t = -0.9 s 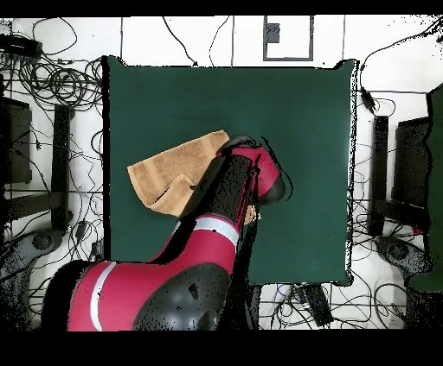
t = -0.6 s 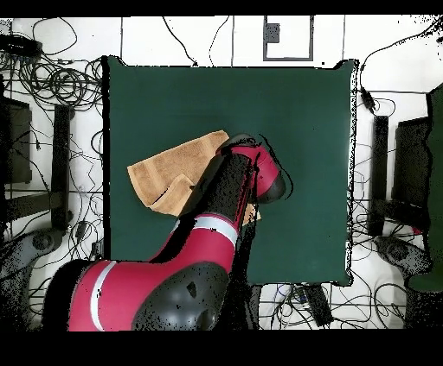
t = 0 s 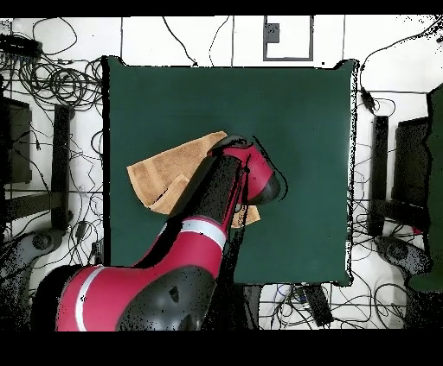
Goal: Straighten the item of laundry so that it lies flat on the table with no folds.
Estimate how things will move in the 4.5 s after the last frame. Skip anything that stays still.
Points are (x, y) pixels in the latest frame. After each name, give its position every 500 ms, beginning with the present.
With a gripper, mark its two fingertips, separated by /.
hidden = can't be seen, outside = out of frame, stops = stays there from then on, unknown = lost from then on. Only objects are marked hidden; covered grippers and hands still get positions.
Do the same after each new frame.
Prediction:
tan towel: (195, 184) (194, 185) (194, 186) (194, 186) (194, 186) (194, 187) (193, 189) (192, 191) stops
gripper: (190, 190)/(200, 191) (175, 198)/(186, 199) (174, 199)/(184, 200) (176, 199)/(186, 200) (176, 199)/(186, 200) (175, 204)/(185, 206) (166, 222)/(176, 225) (161, 230)/(171, 234) (160, 231)/(169, 235) (157, 237)/(167, 242)

